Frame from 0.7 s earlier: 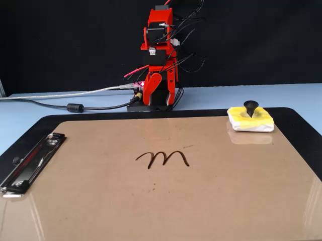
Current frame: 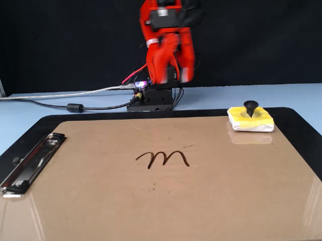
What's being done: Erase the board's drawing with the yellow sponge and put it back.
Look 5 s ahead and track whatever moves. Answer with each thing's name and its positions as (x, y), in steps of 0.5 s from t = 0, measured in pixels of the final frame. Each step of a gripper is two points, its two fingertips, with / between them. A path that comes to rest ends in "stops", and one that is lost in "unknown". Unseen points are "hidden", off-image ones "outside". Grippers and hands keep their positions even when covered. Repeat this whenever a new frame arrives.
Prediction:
yellow sponge with black knob: (251, 118) (251, 118) (251, 119) (251, 112) (200, 96) (151, 130) (145, 145) (143, 153) (151, 133) (160, 142) (169, 150)
red robot gripper: (161, 83)/(185, 82) (225, 100)/(240, 92) (245, 112)/(256, 103) (251, 111)/(260, 104) (194, 94)/(208, 90) (141, 127)/(158, 128) (134, 141)/(151, 143) (132, 148)/(150, 150) (141, 129)/(156, 131) (150, 138)/(166, 138) (158, 147)/(176, 146)

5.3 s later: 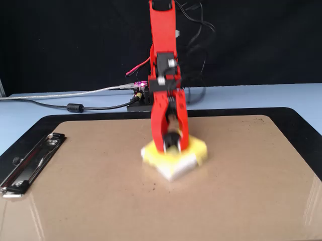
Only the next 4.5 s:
yellow sponge with black knob: (174, 156) (175, 149) (176, 143) (182, 145) (195, 162) (198, 142) (220, 125) (259, 124) (267, 124) (267, 124)
red robot gripper: (164, 152)/(182, 150) (165, 146)/(182, 144) (167, 139)/(183, 137) (173, 142)/(189, 140) (187, 160)/(205, 157) (192, 140)/(208, 138) (213, 119)/(228, 113) (250, 111)/(264, 102) (198, 103)/(216, 98) (154, 97)/(175, 97)

